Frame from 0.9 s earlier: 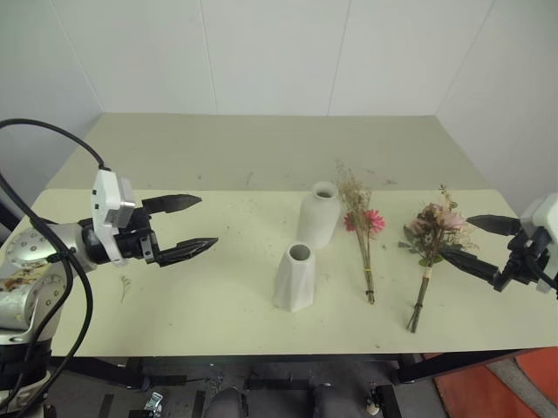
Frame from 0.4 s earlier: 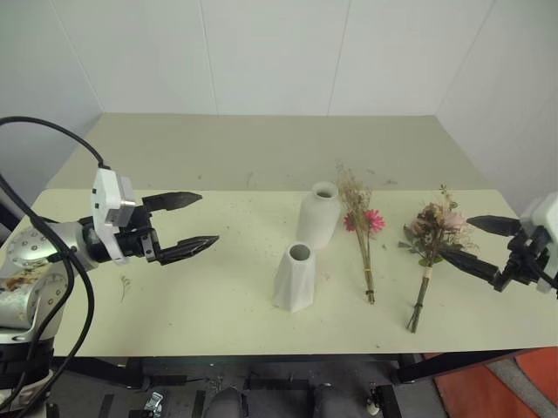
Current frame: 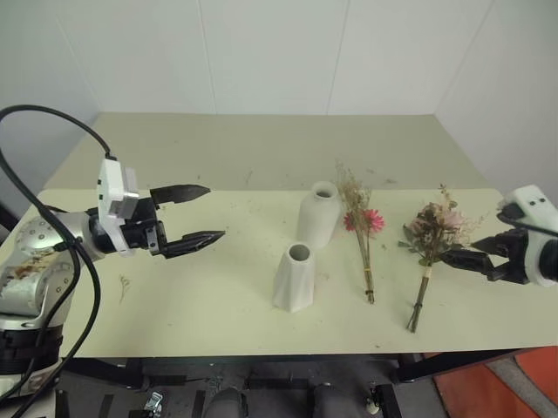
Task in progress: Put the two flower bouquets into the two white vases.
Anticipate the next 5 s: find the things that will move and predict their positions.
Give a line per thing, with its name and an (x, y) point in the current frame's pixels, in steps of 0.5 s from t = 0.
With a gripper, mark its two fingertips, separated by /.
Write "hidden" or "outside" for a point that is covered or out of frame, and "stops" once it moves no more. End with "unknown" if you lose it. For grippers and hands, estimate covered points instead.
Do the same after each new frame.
pale pink rose bouquet: (433, 244) (433, 244) (433, 244) (431, 220) (447, 124) (415, 54) (394, 49) (367, 79) (347, 105) (337, 115) (327, 126)
left gripper: (210, 190)/(225, 232) (214, 200)/(229, 241) (211, 201)/(229, 243) (212, 195)/(230, 238) (214, 187)/(229, 228) (218, 183)/(234, 223) (221, 184)/(236, 224) (221, 183)/(237, 224) (224, 185)/(238, 226) (230, 190)/(241, 233) (236, 195)/(244, 239)
right gripper: (470, 245)/(439, 256) (456, 272)/(426, 264) (435, 279)/(409, 270) (424, 250)/(417, 247) (417, 176)/(414, 174) (375, 115)/(371, 116) (357, 107)/(353, 108) (334, 136)/(330, 138) (345, 164)/(325, 172) (357, 201)/(343, 204) (368, 238)/(361, 237)

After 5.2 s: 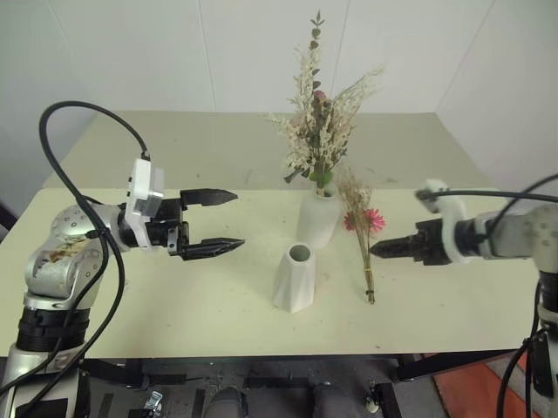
dried bouquet with magenta daisies: (361, 226) (389, 195) (424, 155) (459, 115) (430, 97) (374, 96) (324, 108) (306, 157) (288, 206) stops
left gripper: (238, 197)/(245, 241) (230, 205)/(234, 252) (218, 213)/(219, 261) (207, 220)/(204, 271) (208, 220)/(204, 270) (211, 219)/(206, 270) (214, 218)/(208, 269) (215, 220)/(209, 271) (217, 222)/(210, 273) (215, 223)/(211, 273) (208, 219)/(208, 266)
right gripper: (372, 253)/(369, 250) (386, 241)/(383, 238) (405, 212)/(402, 210) (424, 183)/(420, 183) (386, 174)/(383, 175) (336, 185)/(334, 187) (296, 203)/(294, 206) (318, 217)/(310, 232) (340, 232)/(326, 259) (395, 232)/(377, 260) (439, 232)/(418, 261)

